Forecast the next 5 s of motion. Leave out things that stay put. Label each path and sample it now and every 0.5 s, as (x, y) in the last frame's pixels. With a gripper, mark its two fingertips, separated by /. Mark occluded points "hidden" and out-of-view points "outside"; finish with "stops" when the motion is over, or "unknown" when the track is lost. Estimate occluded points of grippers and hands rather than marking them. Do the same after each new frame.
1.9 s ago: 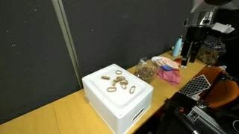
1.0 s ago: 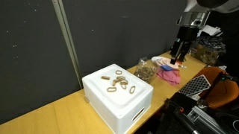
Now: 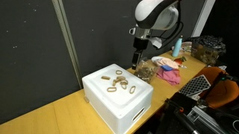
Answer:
tan rubber band: (115, 82) (115, 82) (115, 82) (115, 82) (115, 82) (115, 82) (115, 82) (115, 79) (116, 75) (115, 74) (113, 74)
tan rubber band: (121, 79) (121, 79) (121, 79) (121, 79) (121, 79) (121, 79) (121, 79) (121, 76) (121, 72) (129, 67) (143, 60)
gripper: (137, 64)/(134, 69) (127, 70)/(124, 75) (125, 74)/(122, 79) (121, 76)/(118, 81) (118, 77)/(115, 82) (118, 77)/(115, 83) (119, 79)/(117, 83) (119, 81)/(118, 82) (118, 77)/(118, 77) (122, 62)/(121, 62) (139, 52)/(138, 52)

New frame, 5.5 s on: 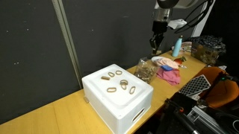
tan rubber band: (157, 52) (152, 59) (148, 64) (147, 66) (146, 68) stops
gripper: (155, 53)/(155, 53) (151, 59)/(151, 59) (146, 65)/(146, 65) (146, 62)/(141, 64) (143, 52)/(135, 54) (133, 50)/(124, 52) (119, 60)/(110, 63) (112, 62)/(102, 66) (113, 62)/(104, 67) (114, 62)/(105, 67) (115, 67)/(106, 72)

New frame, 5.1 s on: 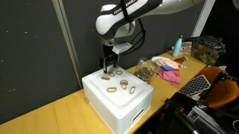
tan rubber band: (106, 78) (106, 78) (107, 77) (110, 76) (112, 73) (115, 72) (119, 77) (123, 82) (121, 85) (118, 87) (116, 86)
tan rubber band: (111, 74) (111, 75) (112, 76) (112, 76) (115, 74) (117, 72) (121, 77) (126, 82) (124, 85) (122, 86) (120, 85)
gripper: (115, 68)/(106, 73) (115, 73)/(106, 79) (114, 76)/(111, 79) (113, 77)/(113, 77) (114, 74)/(114, 74) (118, 72)/(118, 72) (125, 75)/(125, 75) (129, 81)/(129, 81) (127, 83)/(126, 84) (126, 80)/(121, 87) (121, 81)/(117, 86)

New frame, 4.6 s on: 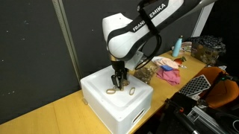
tan rubber band: (117, 87) (116, 85) (115, 83) (119, 75) (123, 65) (135, 62) (148, 59) (152, 60) (146, 65) (142, 68) (142, 69)
tan rubber band: (122, 87) (120, 86) (118, 85) (121, 76) (125, 65) (138, 62) (150, 59) (154, 60) (148, 66) (144, 69) (143, 70)
tan rubber band: (125, 83) (123, 82) (120, 82) (123, 73) (127, 63) (139, 60) (151, 57) (156, 58) (149, 64) (145, 67) (145, 68)
tan rubber band: (122, 86) (120, 85) (118, 83) (121, 74) (125, 64) (137, 61) (149, 58) (154, 59) (147, 64) (144, 67) (143, 68)
gripper: (125, 79)/(120, 87) (120, 81)/(117, 85) (118, 82)/(118, 83) (120, 79)/(120, 79) (126, 63)/(126, 63) (140, 52)/(140, 52) (151, 57)/(151, 57) (155, 59)/(155, 59) (149, 64)/(148, 64) (144, 68)/(144, 68) (144, 67)/(143, 68)

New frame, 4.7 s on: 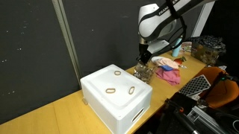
tan rubber band: (111, 90) (111, 90) (111, 90) (111, 90) (111, 90) (111, 90) (111, 90) (110, 91) (111, 90) (119, 88) (129, 89)
gripper: (144, 68)/(144, 68) (145, 67)/(142, 68) (147, 58)/(139, 61) (130, 61)/(121, 67) (115, 74)/(105, 81) (111, 79)/(101, 89) (112, 83)/(102, 93) (110, 89)/(105, 94) (107, 91)/(107, 91) (114, 84)/(114, 84) (130, 89)/(130, 89)

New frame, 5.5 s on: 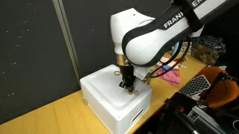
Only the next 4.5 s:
tan rubber band: (134, 92) (131, 93) (129, 93) (130, 93) (131, 90) (130, 86) stops
tan rubber band: (131, 90) (132, 90) (132, 90) (132, 90) (132, 88) (130, 73) (127, 72) (124, 72) (120, 73) (119, 74)
gripper: (131, 90)/(131, 90) (127, 90)/(127, 90) (129, 90)/(125, 95) (129, 90)/(126, 94) (128, 89)/(127, 90) (128, 71)/(128, 72) (127, 69)/(127, 69) (122, 72)/(122, 72) (118, 73)/(118, 74) (119, 73)/(116, 75)

